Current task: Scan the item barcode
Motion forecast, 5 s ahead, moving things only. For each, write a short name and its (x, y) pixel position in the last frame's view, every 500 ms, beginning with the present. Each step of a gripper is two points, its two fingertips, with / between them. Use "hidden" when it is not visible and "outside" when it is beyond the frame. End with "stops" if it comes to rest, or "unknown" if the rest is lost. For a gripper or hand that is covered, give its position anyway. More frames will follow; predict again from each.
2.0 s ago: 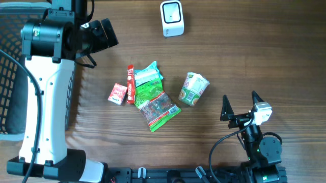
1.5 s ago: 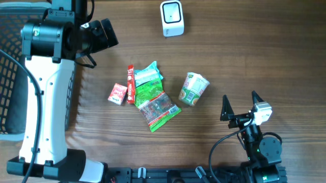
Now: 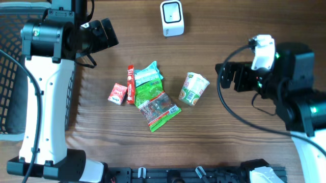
cup of instant noodles: (194, 88) (193, 88) (192, 88) (190, 87) (185, 86) (180, 83) (177, 82) (183, 77) (190, 76) (200, 53) (196, 35)
right gripper: (221, 86)/(216, 66) (210, 85)/(209, 70) (199, 84)/(201, 74) (189, 83)/(194, 77) (183, 84)/(186, 78) (176, 82)/(179, 77) (173, 82)/(176, 77) (180, 78)/(183, 75) (188, 78)/(192, 76) (197, 56)/(200, 53) (194, 38)/(197, 34)

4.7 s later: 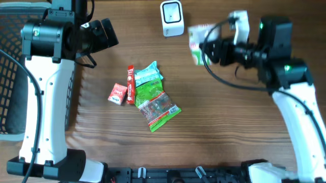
cup of instant noodles: (204, 44) (191, 29) (179, 15) (185, 8) (221, 14) (257, 59) (262, 81) stops
green snack bag: (156, 105) (156, 105) (156, 105) (156, 105) (156, 105) (156, 105) (156, 105) (156, 105) (156, 105) (157, 105) (184, 102)
right gripper: (201, 48)/(203, 44) (189, 31)/(192, 28) (177, 14)/(181, 12) (183, 8)/(188, 5) (217, 18)/(223, 13) (250, 60)/(261, 58) (244, 69)/(254, 62) (194, 83)/(193, 73) (162, 107)/(155, 98) (161, 109)/(154, 100) (190, 104)/(186, 97)

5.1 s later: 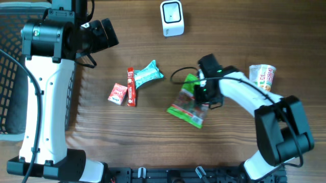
green snack bag: (193, 101) (204, 102) (204, 103) (204, 102) (204, 102) (197, 99) (191, 98) (191, 98) (190, 96) (188, 93) (186, 91)
right gripper: (199, 103)/(196, 96) (204, 95)/(200, 81) (203, 106)/(196, 98) (204, 97)/(205, 86) (205, 100)/(207, 89) (192, 113)/(194, 104) (185, 113)/(183, 103) (194, 111)/(186, 102) (197, 110)/(189, 102) (195, 109)/(187, 100) (191, 108)/(184, 96)

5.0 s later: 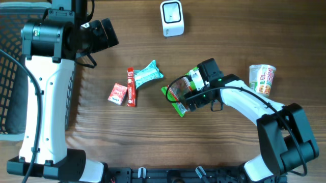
green snack bag: (186, 91) (188, 90) (188, 86) (189, 82) (209, 43) (208, 16) (199, 8) (188, 4) (182, 1) (188, 15) (198, 43)
right gripper: (191, 108)/(184, 96) (190, 104)/(187, 93) (191, 98)/(190, 90) (192, 92)/(192, 87) (207, 59)/(209, 55) (205, 30)/(207, 24) (196, 17)/(199, 13) (185, 8)/(189, 5) (180, 2)/(185, 1) (188, 17)/(192, 14) (190, 45)/(192, 38)

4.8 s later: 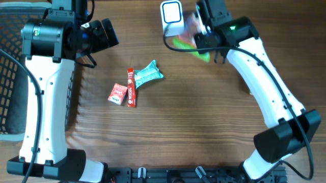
green snack bag: (194, 38) (203, 51) (213, 65) (222, 79) stops
red coffee stick sachet: (131, 87) (131, 87) (131, 87) (131, 87) (131, 87) (131, 87) (131, 88) (131, 88) (147, 78) (167, 65) (182, 49)
right gripper: (196, 41)/(198, 35) (180, 53)/(182, 44) (164, 65)/(166, 54) (148, 77)/(150, 63) (140, 89)/(141, 76) (132, 101)/(131, 89) (132, 102)/(131, 90) (131, 100)/(130, 93) (149, 89)/(150, 86) (173, 75)/(176, 76) (192, 59)/(195, 61)

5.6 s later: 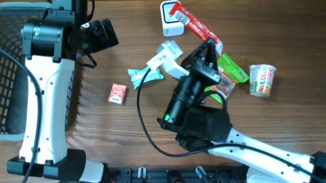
red coffee stick sachet: (197, 27) (192, 29) (190, 34) (192, 38) (200, 38) (208, 39) (207, 45) (205, 53) (194, 29) (175, 15) (171, 15)
right gripper: (210, 39)/(213, 41) (204, 38)/(208, 39) (202, 42)/(206, 44) (204, 48)/(208, 49) (211, 49)/(215, 51) (219, 50)/(222, 52) (215, 55)/(219, 56) (210, 61)/(213, 60) (194, 40)/(197, 37) (176, 21)/(178, 19) (171, 24)/(173, 22)

